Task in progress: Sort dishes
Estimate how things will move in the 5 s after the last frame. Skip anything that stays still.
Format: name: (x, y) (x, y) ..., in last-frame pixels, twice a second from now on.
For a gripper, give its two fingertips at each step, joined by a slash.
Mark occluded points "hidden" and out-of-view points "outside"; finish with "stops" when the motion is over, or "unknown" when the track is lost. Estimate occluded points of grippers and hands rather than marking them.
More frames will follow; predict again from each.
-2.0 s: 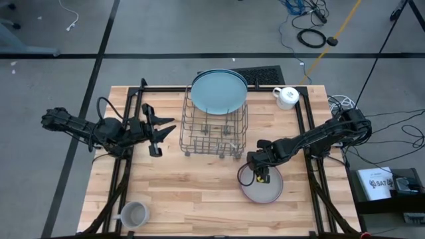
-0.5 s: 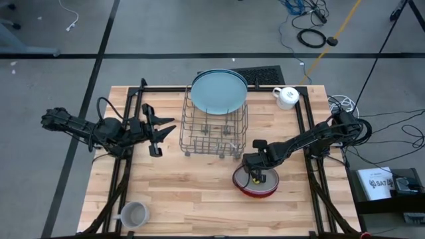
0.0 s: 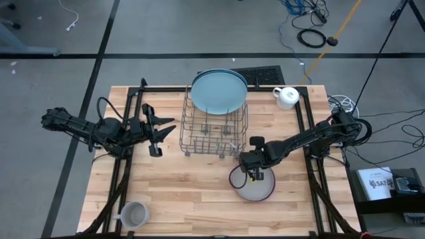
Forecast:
grey plate: (253, 181) (252, 181) (251, 180) (251, 180) (252, 180) (252, 181) (252, 181) (251, 181) (249, 183) (247, 186) (245, 190)
robot's left gripper: (174, 119)/(176, 125) (177, 121)/(179, 128) (184, 136)/(184, 142) (203, 162)/(203, 166) (215, 175)/(216, 177) (227, 174)/(230, 177) (230, 169)/(234, 173) (232, 171)/(236, 175) (233, 172)/(235, 174) (233, 174)/(234, 174) (236, 175)/(236, 175)
robot's right gripper: (250, 159)/(250, 159) (247, 156)/(247, 156) (248, 156)/(248, 156) (248, 156)/(248, 156) (248, 158)/(248, 158) (248, 158)/(248, 158) (247, 159)/(247, 159) (245, 159)/(245, 159) (244, 159)/(244, 159) (244, 161)/(244, 161) (236, 161)/(235, 156)

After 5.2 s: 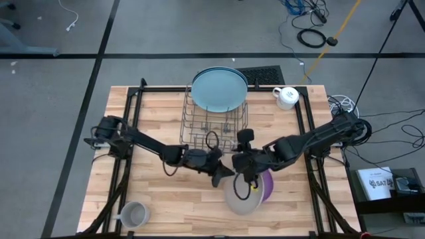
grey plate: (244, 191) (229, 146) (216, 107) (212, 93) (213, 92) (214, 90) (214, 95) (217, 101) (217, 104) stops
robot's left gripper: (234, 174)/(234, 174) (220, 143)/(220, 143) (190, 90)/(190, 91) (192, 84)/(193, 84) (192, 83)/(193, 83) (194, 84)/(195, 84) (189, 83)/(198, 88) (162, 89)/(175, 94) (145, 88)/(159, 92) (143, 85)/(157, 89) (143, 85)/(157, 89)
robot's right gripper: (233, 157)/(233, 151) (231, 136)/(231, 128) (235, 114)/(238, 106) (231, 90)/(233, 83) (223, 85)/(226, 74) (223, 82)/(223, 80) (225, 86)/(225, 84) (227, 92)/(227, 91) (221, 96)/(221, 95) stops

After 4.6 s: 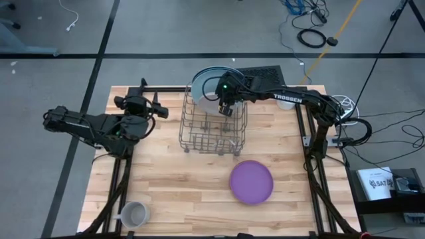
robot's left gripper: (143, 85)/(157, 89) (143, 85)/(157, 89) (143, 85)/(157, 89) (143, 85)/(157, 89) (143, 85)/(157, 89) (145, 86)/(159, 90) (146, 86)/(159, 90) (146, 86)/(160, 90) (146, 86)/(160, 90) (152, 88)/(165, 93) (155, 88)/(168, 94)
robot's right gripper: (223, 96)/(224, 95) (221, 98)/(221, 97) (221, 92)/(222, 91) (226, 96)/(226, 94) (224, 99)/(225, 98) (223, 101)/(224, 95) (221, 93)/(222, 83) (226, 96)/(227, 86) (244, 125)/(245, 115) (243, 171)/(245, 161) (244, 197)/(246, 188)

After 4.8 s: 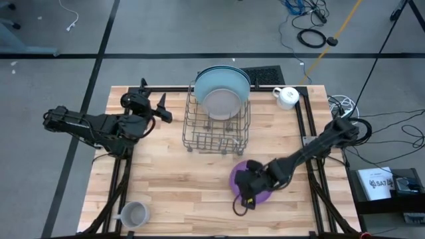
purple plate: (251, 182) (250, 181) (250, 180) (248, 179) (248, 180) (241, 177) (226, 162) (233, 126) (234, 104) (236, 98) (235, 91)
robot's left gripper: (153, 88)/(165, 93) (160, 91)/(171, 97) (161, 92)/(173, 98) (161, 92)/(172, 98) (161, 92)/(173, 98) (166, 96)/(177, 103) (180, 112)/(186, 125) (181, 112)/(186, 126) (192, 95)/(197, 107) (208, 80)/(213, 90) (219, 81)/(221, 85)
robot's right gripper: (239, 192)/(241, 183) (245, 205)/(246, 195) (247, 205)/(247, 197) (247, 202)/(247, 201) (250, 203)/(250, 203) (246, 200)/(246, 200) (231, 187)/(231, 187) (228, 151)/(228, 151) (230, 120)/(230, 120) (231, 112)/(231, 112) (231, 113)/(231, 113)

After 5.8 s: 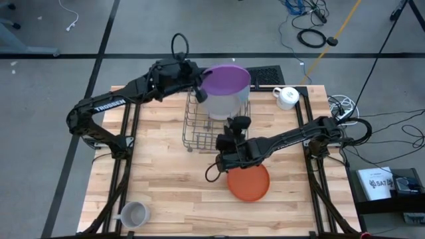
purple plate: (225, 80) (215, 83) (218, 95) (221, 102) (220, 107) (220, 111) stops
robot's left gripper: (211, 71)/(211, 72) (203, 72)/(204, 73) (210, 85)/(210, 86) (215, 91)/(215, 91) (214, 95)/(214, 96) (216, 99)/(216, 99) (214, 96)/(215, 100) (215, 93)/(218, 101) (218, 90)/(220, 101) (225, 140)/(224, 152) (222, 174)/(224, 184)
robot's right gripper: (226, 124)/(229, 117) (235, 116)/(240, 108) (263, 108)/(272, 98) (273, 105)/(283, 95) (273, 105)/(283, 95) (273, 105)/(283, 96) (273, 105)/(283, 96) (272, 106)/(282, 97) (272, 107)/(281, 97) (272, 108)/(281, 98) (263, 120)/(270, 110)

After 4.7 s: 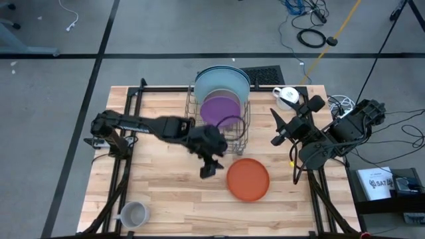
orange plate: (248, 180) (248, 180) (248, 180) (248, 180) (245, 181) (240, 183) (225, 140) (222, 99) (223, 105) (225, 112) (223, 114)
robot's left gripper: (223, 157)/(223, 168) (220, 177)/(224, 186) (223, 174)/(229, 180) (225, 169)/(231, 174) (228, 170)/(228, 170) (229, 168)/(229, 168) (204, 117)/(204, 117) (201, 87)/(201, 87) (210, 95)/(210, 95) (215, 100)/(215, 100) (215, 100)/(215, 100)
robot's right gripper: (271, 108)/(280, 99) (259, 126)/(265, 116) (252, 131)/(258, 121) (253, 127)/(259, 117) (252, 126)/(259, 116) (255, 122)/(263, 113) (260, 119)/(269, 111) (260, 117)/(269, 108) stops

